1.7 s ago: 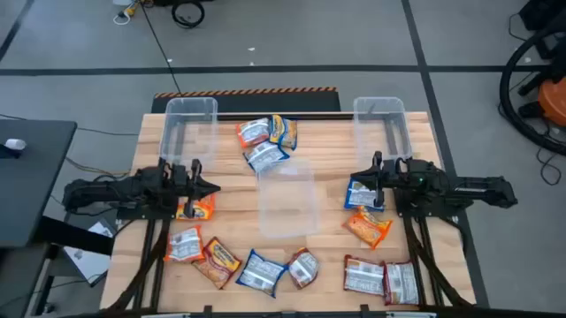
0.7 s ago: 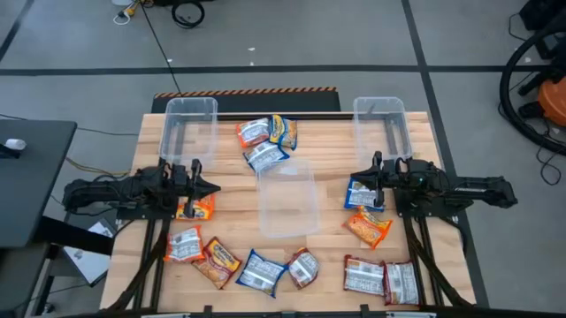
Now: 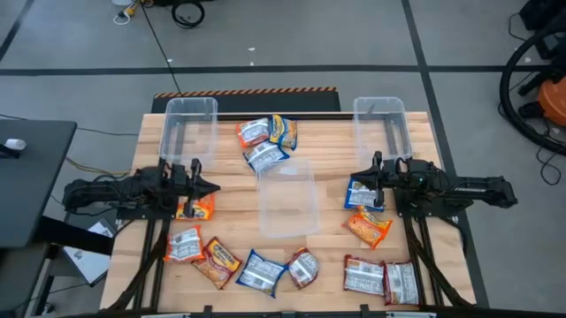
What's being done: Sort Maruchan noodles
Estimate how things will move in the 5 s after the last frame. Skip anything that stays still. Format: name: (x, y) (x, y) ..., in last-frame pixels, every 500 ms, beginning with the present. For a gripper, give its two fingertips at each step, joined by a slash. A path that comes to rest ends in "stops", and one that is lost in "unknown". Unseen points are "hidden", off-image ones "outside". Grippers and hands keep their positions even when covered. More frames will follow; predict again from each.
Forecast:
robot's left gripper: (221, 187)/(221, 188) (225, 199)/(225, 199) (228, 223)/(228, 223) (230, 242)/(230, 242) (211, 213)/(215, 219) (211, 227)/(217, 236) (210, 214)/(216, 222) (205, 209)/(211, 216) (206, 214)/(210, 222) (205, 215)/(210, 223) (200, 214)/(200, 215)

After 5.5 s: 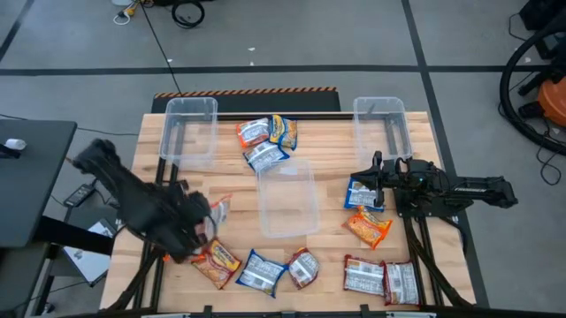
orange noodle packet: (212, 218) (265, 200) (296, 178) (295, 184) (287, 184) (284, 183) (278, 177) (272, 176) stops
robot's left gripper: (208, 207)/(208, 207) (253, 187)/(253, 187) (293, 174)/(293, 174) (291, 176)/(291, 176) (282, 180)/(282, 180) (280, 178)/(280, 178) (274, 173)/(274, 174) (268, 172)/(268, 177) (269, 167)/(268, 173) (271, 160)/(270, 174) (289, 181)/(286, 196)
robot's right gripper: (350, 176)/(350, 175) (353, 167)/(353, 166) (355, 167)/(355, 166) (328, 169)/(328, 166) (297, 185)/(296, 173) (295, 184)/(295, 172) (315, 183)/(316, 171) (323, 190)/(323, 178) (334, 195)/(334, 183) (356, 215)/(354, 202) (376, 238)/(373, 224)

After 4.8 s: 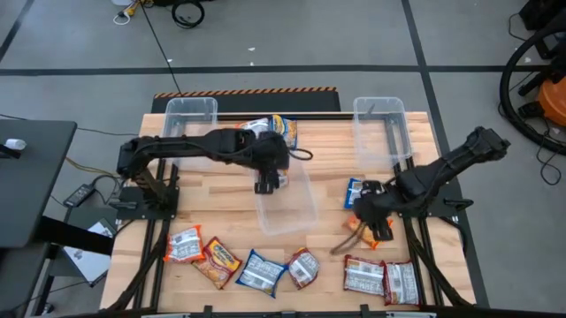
orange noodle packet: (367, 227) (367, 227) (366, 227) (360, 228) (354, 234) (319, 231) (292, 200) (279, 187) stops
robot's left gripper: (281, 162)/(280, 176) (285, 208)/(280, 223) (271, 219)/(269, 236) (256, 213)/(256, 230) (225, 198)/(230, 213) (223, 197)/(229, 210) (244, 191)/(248, 204) (241, 188)/(244, 202) (216, 209)/(220, 224) (192, 233)/(199, 248) (185, 235)/(192, 249)
robot's right gripper: (367, 228)/(364, 214) (385, 249)/(382, 235) (383, 241)/(381, 231) (375, 233)/(375, 233) (360, 232)/(360, 232) (322, 218)/(322, 218) (291, 194)/(291, 194) (281, 180)/(281, 180) (273, 175)/(274, 173) (276, 172)/(277, 167) (285, 176)/(286, 171)

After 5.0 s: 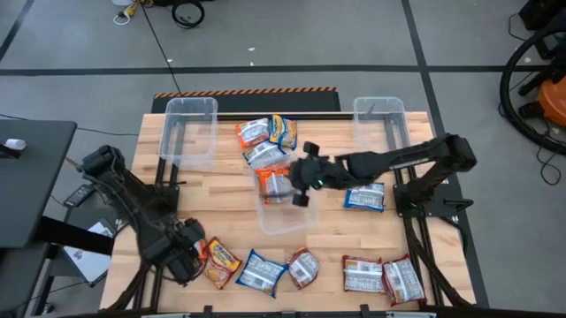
orange noodle packet: (184, 245) (184, 245) (184, 245) (184, 245) (184, 245) (184, 245) (184, 245) (184, 245) (181, 244) (187, 242) (242, 223)
robot's left gripper: (185, 235)/(192, 249) (208, 223)/(213, 237) (218, 211)/(223, 224) (222, 212)/(225, 226) (223, 215)/(223, 229) (196, 237)/(195, 251) (195, 238)/(197, 250) (200, 231)/(206, 242) (192, 237)/(200, 249) (205, 246)/(206, 247) (248, 216)/(248, 217)
robot's right gripper: (285, 176)/(286, 171) (319, 201)/(318, 194) (328, 182)/(328, 176) (326, 180)/(327, 174) (326, 179)/(326, 173) (326, 179)/(326, 173) (326, 177)/(326, 171) (323, 176)/(323, 170) (316, 181)/(316, 175) (329, 194)/(329, 188) (313, 214)/(313, 203)

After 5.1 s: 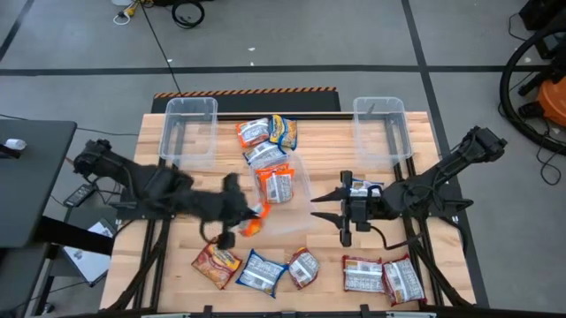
orange noodle packet: (253, 219) (290, 213) (290, 212) (286, 208) (282, 203) (282, 202) (282, 200) (278, 200) (275, 200) (275, 203) (278, 211)
robot's left gripper: (259, 216)/(259, 216) (296, 207)/(296, 207) (298, 209)/(298, 210) (294, 207)/(294, 207) (288, 189)/(287, 190) (282, 193)/(282, 194) (290, 204)/(290, 204) (276, 188)/(276, 188) (276, 183)/(275, 189) (271, 190)/(271, 191) (277, 215)/(277, 215)
robot's right gripper: (311, 214)/(311, 202) (312, 215)/(310, 197) (312, 214)/(310, 197) (311, 209)/(309, 192) (312, 208)/(311, 192) (312, 208)/(311, 192) stops

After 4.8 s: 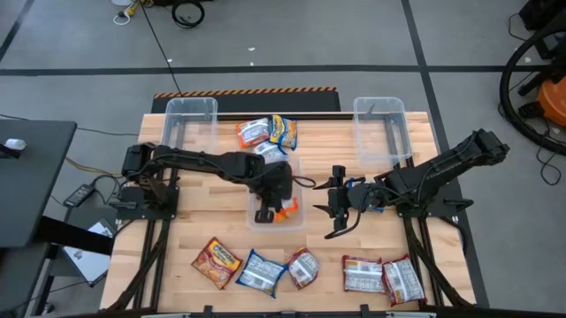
robot's left gripper: (281, 206)/(281, 206) (276, 213)/(276, 214) (278, 215)/(277, 215) (274, 200)/(274, 200) (272, 192)/(272, 193) (277, 193)/(278, 201) (278, 200)/(277, 209) (282, 207)/(277, 216) (283, 211)/(275, 220) (279, 202)/(273, 210) (281, 209)/(274, 217)
robot's right gripper: (314, 205)/(313, 189) (315, 206)/(315, 190) (313, 206)/(313, 190) (295, 200)/(294, 184) (289, 200)/(288, 184) (306, 189)/(310, 174) (311, 187)/(315, 172) (314, 193)/(318, 178) (317, 195)/(321, 181) stops

